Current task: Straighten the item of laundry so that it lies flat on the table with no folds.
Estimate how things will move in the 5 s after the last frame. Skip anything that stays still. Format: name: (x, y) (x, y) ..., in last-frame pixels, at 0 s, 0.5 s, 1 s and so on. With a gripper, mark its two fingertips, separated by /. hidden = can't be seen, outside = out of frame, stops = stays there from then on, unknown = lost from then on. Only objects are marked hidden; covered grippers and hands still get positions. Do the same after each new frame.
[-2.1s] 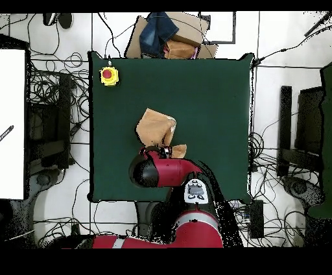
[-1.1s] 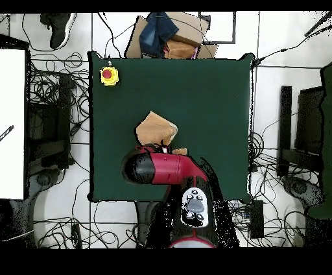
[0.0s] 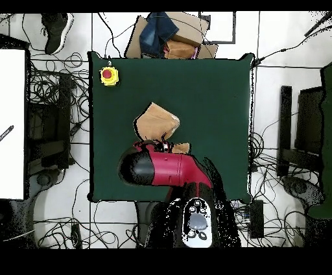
gripper: (158, 142)/(158, 142) (158, 142)/(159, 142) (158, 142)/(159, 142) (158, 142)/(159, 142) (156, 142)/(161, 142) (153, 142)/(164, 141) (153, 142)/(164, 141) (154, 138)/(164, 138) (160, 131)/(170, 131) (161, 138)/(171, 137) (161, 140)/(170, 139)

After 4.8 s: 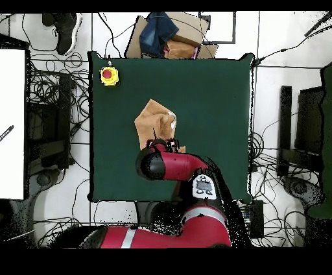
gripper: (161, 139)/(170, 138) (162, 139)/(172, 138) (174, 136)/(183, 136) (173, 136)/(182, 135) (171, 137)/(180, 136) (179, 140)/(188, 139) (173, 142)/(182, 141) (169, 144)/(178, 143) (170, 144)/(179, 143) (174, 144)/(183, 143) (180, 146)/(188, 145)

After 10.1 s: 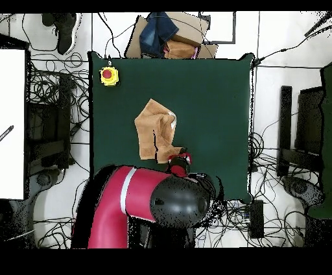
gripper: (183, 148)/(183, 148) (183, 148)/(183, 148) (183, 148)/(183, 148) (183, 149)/(185, 148) (180, 149)/(188, 148) (183, 150)/(191, 148) (188, 148)/(197, 147) (187, 144)/(195, 142) (180, 141)/(188, 140) (175, 134)/(184, 133) (175, 126)/(184, 125)

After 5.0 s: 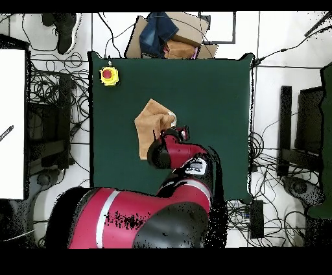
gripper: (175, 127)/(184, 126) (175, 123)/(183, 122) (173, 126)/(181, 125) (169, 127)/(177, 126) (175, 126)/(184, 125) (182, 120)/(190, 119) (177, 121)/(185, 120) (171, 114)/(179, 113) (170, 111)/(178, 110) (169, 113)/(177, 112) (169, 118)/(177, 117)

